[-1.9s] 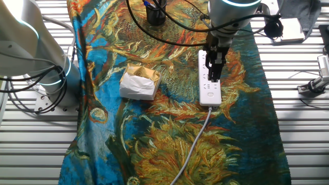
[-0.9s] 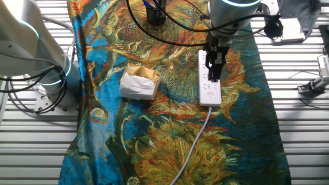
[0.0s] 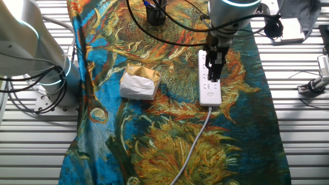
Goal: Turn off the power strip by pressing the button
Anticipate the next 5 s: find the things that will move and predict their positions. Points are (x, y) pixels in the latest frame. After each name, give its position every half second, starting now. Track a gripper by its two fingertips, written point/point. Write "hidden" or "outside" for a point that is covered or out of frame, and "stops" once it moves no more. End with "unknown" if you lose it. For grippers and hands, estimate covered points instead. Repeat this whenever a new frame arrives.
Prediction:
gripper: (209, 52)/(211, 79) (209, 59)/(210, 74) (209, 65)/(209, 69) stops

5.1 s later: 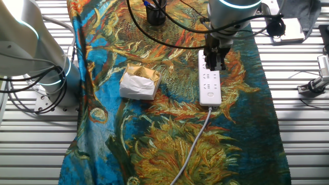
gripper: (209, 67)/(209, 67) (208, 64)/(208, 64) (209, 66)/(209, 66) (218, 78)/(218, 78) (218, 83)/(218, 83) (215, 88)/(215, 88) (213, 92)/(213, 92) stops

